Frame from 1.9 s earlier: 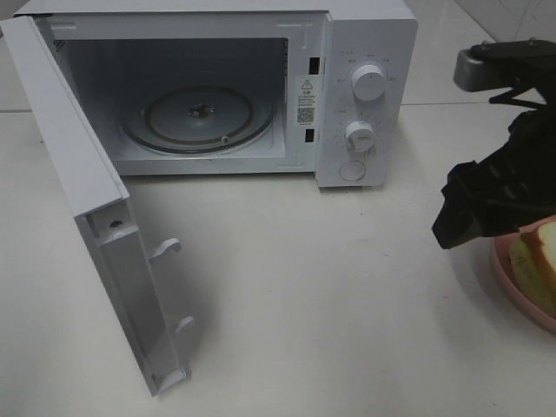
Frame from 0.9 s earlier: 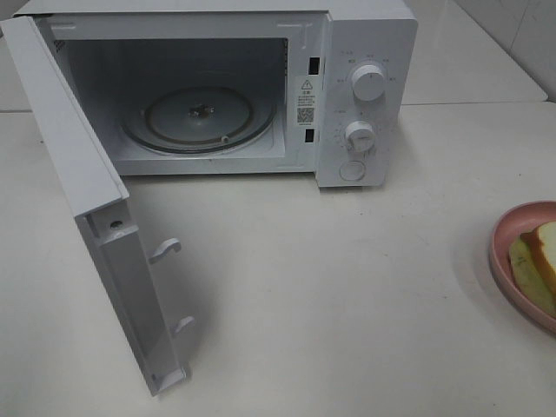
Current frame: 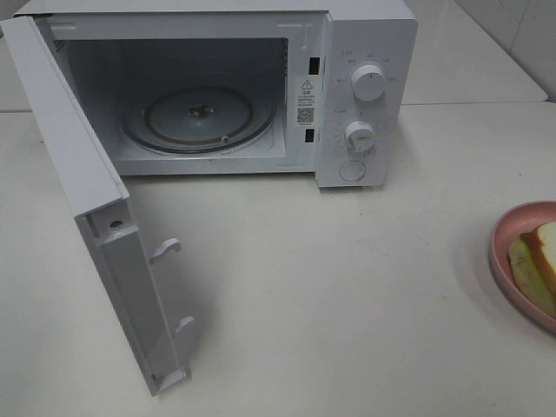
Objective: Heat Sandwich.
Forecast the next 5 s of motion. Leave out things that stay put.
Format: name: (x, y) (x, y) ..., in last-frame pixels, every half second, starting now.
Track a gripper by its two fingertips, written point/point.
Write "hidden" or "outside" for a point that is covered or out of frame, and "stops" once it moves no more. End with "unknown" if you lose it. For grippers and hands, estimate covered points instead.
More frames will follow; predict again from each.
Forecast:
white microwave door: (90, 195) (90, 195) (90, 195) (90, 195) (90, 195) (90, 195) (90, 195) (90, 195) (115, 183) (140, 169) (166, 145)
left gripper: outside outside outside outside outside outside outside outside outside (119, 227)/(106, 164) (193, 201)/(168, 147)

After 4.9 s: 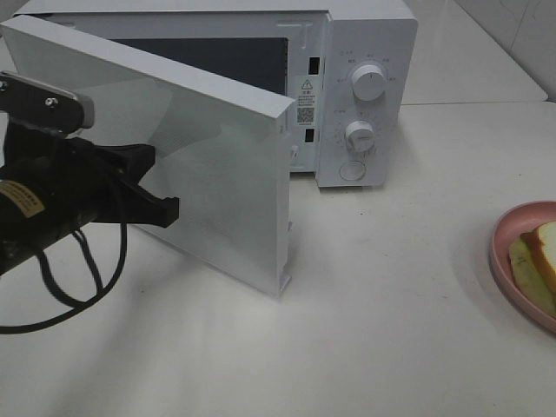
white microwave door: (162, 150) (177, 126) (178, 115) (179, 105) stops
left gripper: (176, 209)/(153, 155) (249, 173)/(220, 124) (287, 154)/(257, 119) (324, 134)/(294, 115) (327, 138)/(296, 118) (331, 131)/(301, 112) (335, 133)/(306, 115) (332, 167)/(309, 144) (269, 231)/(267, 205) (161, 235)/(128, 227) (91, 215)/(19, 215)

